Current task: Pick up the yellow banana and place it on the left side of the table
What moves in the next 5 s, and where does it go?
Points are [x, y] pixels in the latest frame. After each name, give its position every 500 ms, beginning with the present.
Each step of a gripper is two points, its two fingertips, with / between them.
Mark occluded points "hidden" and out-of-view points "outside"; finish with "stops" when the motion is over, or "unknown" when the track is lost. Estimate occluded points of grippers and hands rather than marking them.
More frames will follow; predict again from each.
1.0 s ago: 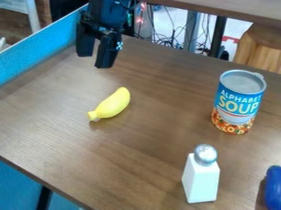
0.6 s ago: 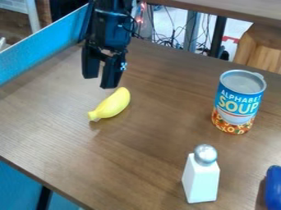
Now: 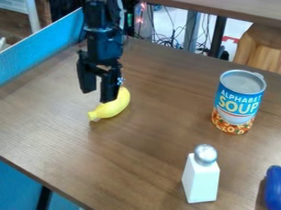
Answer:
yellow toy banana: [112, 105] [112, 105] [112, 105] [105, 103] [103, 101] [66, 78] [27, 101] [13, 109] [15, 114] [17, 116] [18, 117]
black robot gripper: [90, 91]/[108, 101] [94, 94]/[113, 103] [96, 101]/[115, 109] [94, 105]/[113, 115] [97, 105]/[110, 113] [61, 86]/[75, 93] [22, 107]/[37, 115] [5, 114]/[20, 123] [3, 115]/[22, 128] [12, 99]/[34, 113] [53, 85]/[73, 100]

